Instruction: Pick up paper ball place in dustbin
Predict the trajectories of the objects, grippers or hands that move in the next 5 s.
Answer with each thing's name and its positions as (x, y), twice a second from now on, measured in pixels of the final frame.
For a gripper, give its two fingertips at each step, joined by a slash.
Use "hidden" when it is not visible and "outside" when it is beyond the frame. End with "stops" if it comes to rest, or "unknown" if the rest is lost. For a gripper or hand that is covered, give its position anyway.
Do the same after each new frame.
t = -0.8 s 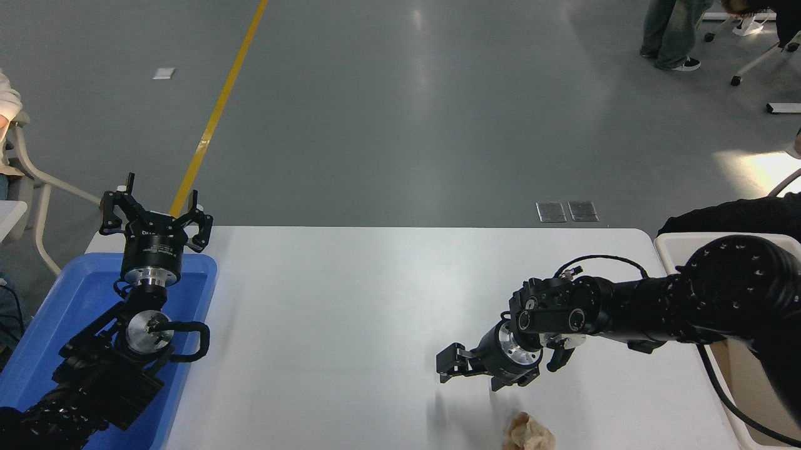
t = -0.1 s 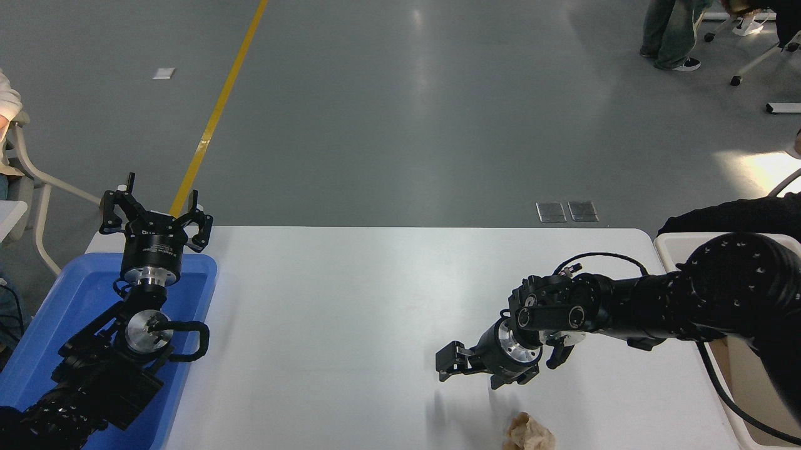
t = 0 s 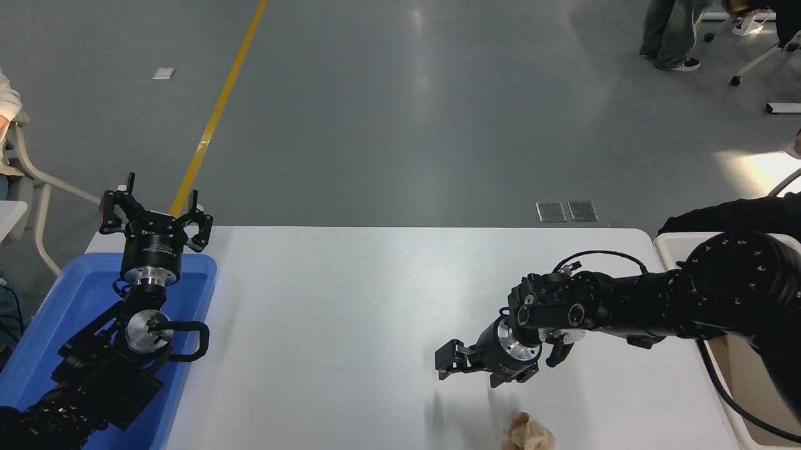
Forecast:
crumpled brown paper ball: (529, 435) (529, 435) (529, 435) (529, 435) (529, 435) (529, 435) (529, 435) (529, 436) (514, 442) (532, 413) (570, 348)
robot's right gripper: (445, 377)/(493, 385) (418, 341)/(472, 339) (489, 276)/(553, 267) (558, 229)/(631, 221) (593, 294)/(666, 283) (557, 377)/(619, 374) (509, 420)/(564, 418) (509, 444)/(560, 442) outside (526, 443)/(526, 443) (588, 366)/(588, 366)

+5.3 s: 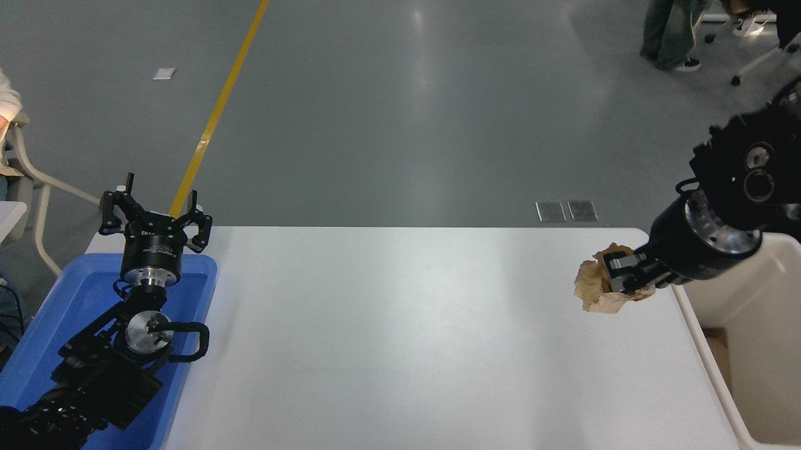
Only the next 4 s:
crumpled brown paper ball: (611, 279) (648, 242) (763, 205) (795, 216) (780, 275) (754, 318) (730, 344) hidden hidden
robot's right gripper: (625, 298)/(625, 298) (664, 255)/(664, 255) (786, 219)/(786, 219) outside (800, 292)/(800, 292) (757, 331)/(780, 347) (736, 324)/(785, 360) (717, 285)/(771, 310) (616, 256)/(671, 267)

